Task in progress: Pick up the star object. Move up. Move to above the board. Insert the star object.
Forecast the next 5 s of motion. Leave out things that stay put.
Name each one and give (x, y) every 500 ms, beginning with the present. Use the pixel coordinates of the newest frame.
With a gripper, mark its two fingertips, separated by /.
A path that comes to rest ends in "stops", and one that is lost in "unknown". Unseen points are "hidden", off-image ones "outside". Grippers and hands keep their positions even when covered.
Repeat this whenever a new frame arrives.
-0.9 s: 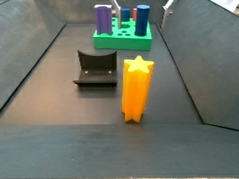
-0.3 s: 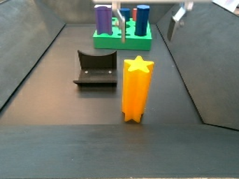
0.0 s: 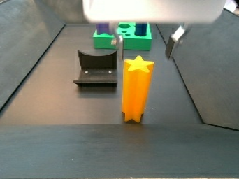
yellow star peg: (137, 89) (137, 89) (137, 89) (138, 86) (137, 79) (140, 59) (141, 32) (142, 9) (140, 3) (138, 0) (137, 0)
gripper: (124, 57)/(165, 56) (119, 77)/(159, 75) (130, 80)/(147, 79) (130, 76)/(148, 75) (130, 67)/(149, 67) (131, 48)/(151, 48) (132, 14)/(155, 14) outside outside outside outside

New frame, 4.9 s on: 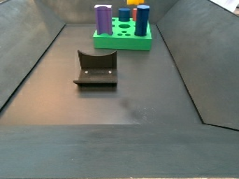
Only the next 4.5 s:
yellow star peg: (137, 0) hidden hidden (138, 0) (138, 2) (140, 9) (141, 12) (142, 14) stops
gripper: outside outside outside outside outside outside outside (142, 0)/(148, 2) (142, 4)/(147, 6) (141, 8)/(146, 10)

